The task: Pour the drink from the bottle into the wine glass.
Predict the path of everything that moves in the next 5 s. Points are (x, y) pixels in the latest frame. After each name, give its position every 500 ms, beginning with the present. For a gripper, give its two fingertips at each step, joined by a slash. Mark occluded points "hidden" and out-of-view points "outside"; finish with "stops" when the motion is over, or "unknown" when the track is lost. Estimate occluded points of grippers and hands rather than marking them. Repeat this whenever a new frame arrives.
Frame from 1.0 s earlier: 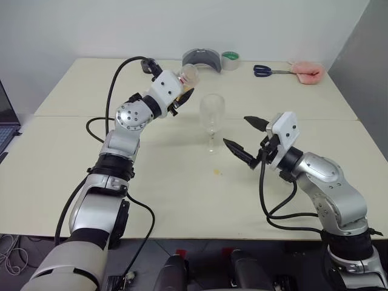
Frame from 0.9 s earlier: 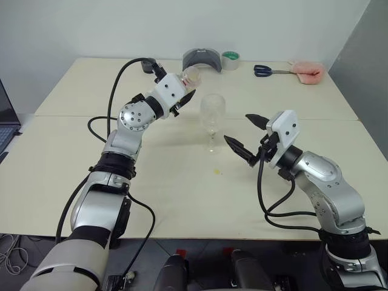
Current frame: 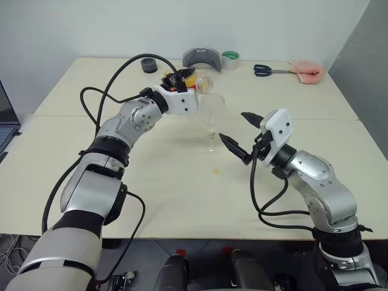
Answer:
clear plastic bottle of orange drink: (185, 81) (186, 78) (187, 74) (186, 71) (185, 68) (183, 66) (183, 63) stops
left gripper: (195, 69)/(195, 93) (199, 68)/(193, 91) (199, 64)/(193, 87) (198, 60)/(191, 84) (197, 56)/(189, 81) (196, 53)/(188, 77) (196, 49)/(186, 74) stops
right gripper: (218, 133)/(241, 113) (219, 133)/(241, 114) (220, 135)/(242, 117) (219, 138)/(241, 119) (218, 141)/(240, 121) (215, 143)/(237, 123) (213, 145)/(235, 125) stops

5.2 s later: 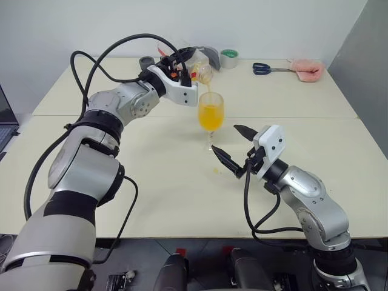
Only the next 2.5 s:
clear plastic bottle of orange drink: (182, 60) (174, 63) (142, 100) (124, 117) stops
left gripper: (196, 48)/(185, 72) (171, 54)/(182, 70) (129, 97)/(152, 97) (108, 113)/(132, 112) (98, 121)/(136, 119) (93, 135)/(132, 133)
right gripper: (212, 145)/(233, 126) (210, 149)/(231, 127) (201, 159)/(217, 132) (191, 155)/(207, 127) (188, 155)/(204, 127) (206, 170)/(222, 147)

